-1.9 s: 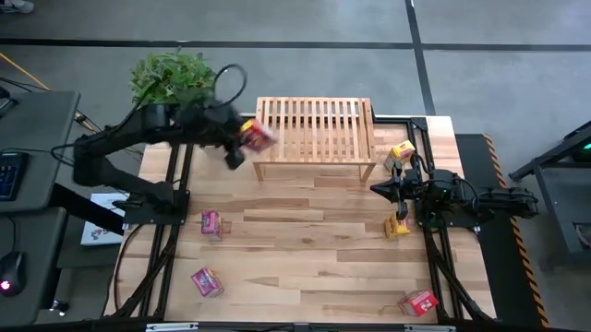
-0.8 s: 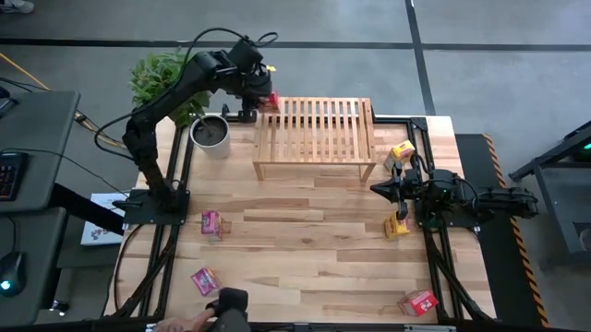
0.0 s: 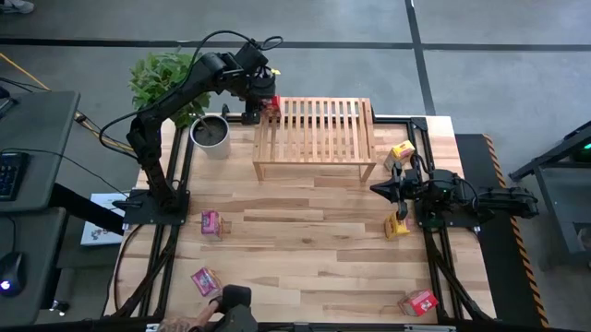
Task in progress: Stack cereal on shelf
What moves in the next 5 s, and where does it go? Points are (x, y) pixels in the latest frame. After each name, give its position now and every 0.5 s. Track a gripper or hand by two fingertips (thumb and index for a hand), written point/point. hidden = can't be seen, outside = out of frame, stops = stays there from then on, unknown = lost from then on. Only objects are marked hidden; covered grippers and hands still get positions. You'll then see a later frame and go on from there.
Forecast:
hand on the left: (218, 321)/(217, 302) (217, 321)/(215, 300) (216, 318)/(219, 294) (215, 317)/(220, 291) (213, 317)/(218, 290) (211, 319)/(215, 292) outside outside outside outside outside
robot's left gripper: (264, 99)/(264, 108) (263, 94)/(263, 107) (264, 89)/(263, 102) (266, 83)/(265, 97) (267, 82)/(266, 96) (266, 72)/(266, 87) (295, 95)/(296, 112) (284, 173)/(282, 190) (258, 182)/(258, 198) (253, 169)/(254, 185) (253, 169)/(255, 185)
robot's right gripper: (370, 188)/(370, 188) (370, 188)/(370, 188) (370, 188)/(370, 188) (370, 188)/(370, 188) (370, 188)/(370, 188) (370, 188)/(370, 188) (370, 188)/(370, 188) (370, 188)/(370, 188) (370, 188)/(370, 188) (372, 183)/(372, 183) (385, 142)/(385, 142)

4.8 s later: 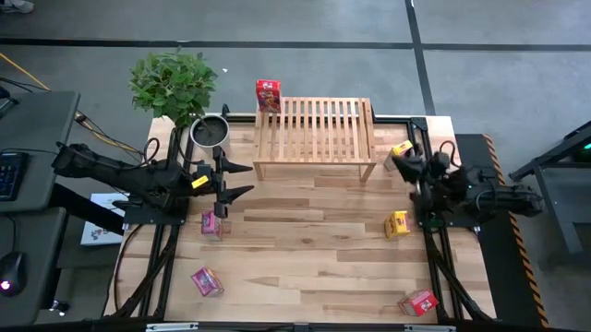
robot's right gripper: (391, 155)/(391, 155) (391, 141)/(394, 139) (390, 144)/(406, 147) (401, 137)/(416, 147) (396, 142)/(410, 153) (397, 141)/(410, 153) (396, 142)/(411, 154) (397, 144)/(410, 157) (397, 147)/(409, 159) (398, 148)/(409, 157) (398, 133)/(409, 138)

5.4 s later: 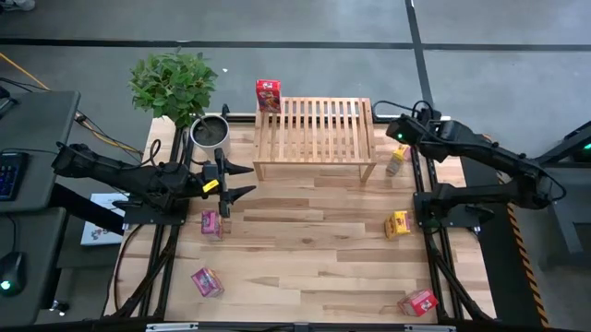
robot's right gripper: (404, 128)/(415, 132) (402, 144)/(412, 149) (399, 140)/(411, 146) (398, 137)/(409, 145) (400, 139)/(411, 147) (402, 144)/(414, 151) (399, 143)/(413, 151) (396, 142)/(413, 152) (396, 145)/(413, 155) stops

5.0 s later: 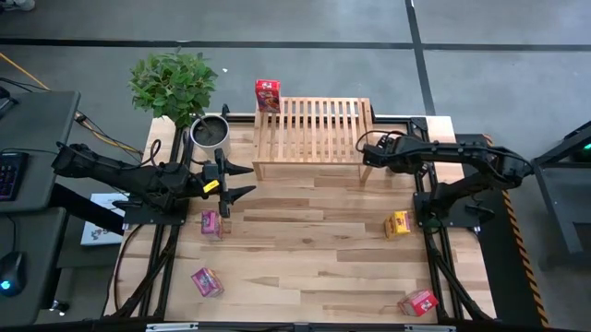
robot's left gripper: (254, 171)/(256, 186) (254, 171)/(256, 186) (254, 171)/(256, 186) (254, 171)/(256, 186) (254, 171)/(256, 186) (255, 174)/(256, 189) (256, 184)/(255, 199) stops
robot's right gripper: (396, 147)/(412, 158) (400, 149)/(410, 156) (411, 142)/(417, 146) (372, 105)/(380, 103) (312, 109)/(316, 102) (295, 106)/(296, 98) (297, 101)/(297, 94) (295, 100)/(295, 92) (293, 101)/(294, 88) (296, 98)/(298, 85) (298, 94)/(299, 87)

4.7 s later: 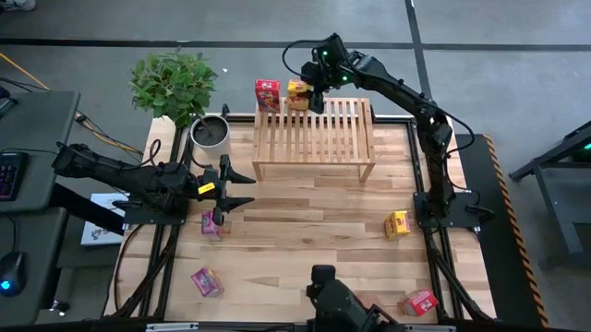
robot's right gripper: (298, 95)/(299, 85) (298, 97)/(299, 90) (296, 102)/(296, 94) (294, 103)/(295, 90) (295, 95)/(296, 81) (318, 107)/(319, 95) (343, 161)/(344, 150) (371, 176)/(377, 168) (391, 202)/(404, 197) (395, 220)/(410, 214) (395, 221)/(410, 219)

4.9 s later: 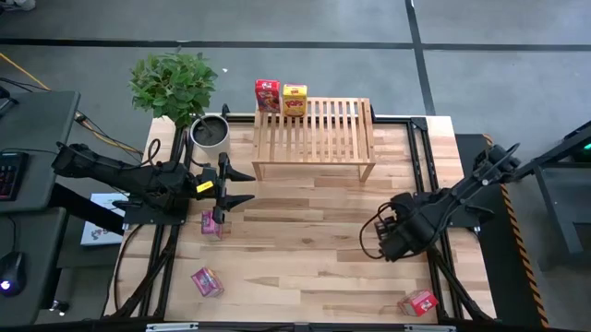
yellow cereal box: hidden hidden hidden (373, 231) (310, 158) (299, 122) (296, 117) stops
robot's right gripper: (394, 222)/(409, 219) (394, 218)/(409, 217) (391, 222)/(403, 220) (359, 234)/(364, 229) (310, 158)/(312, 150) (299, 124)/(300, 117) (293, 123)/(293, 115) (291, 122)/(291, 114) (291, 123)/(291, 112) (290, 120)/(290, 107) (289, 116)/(290, 103)

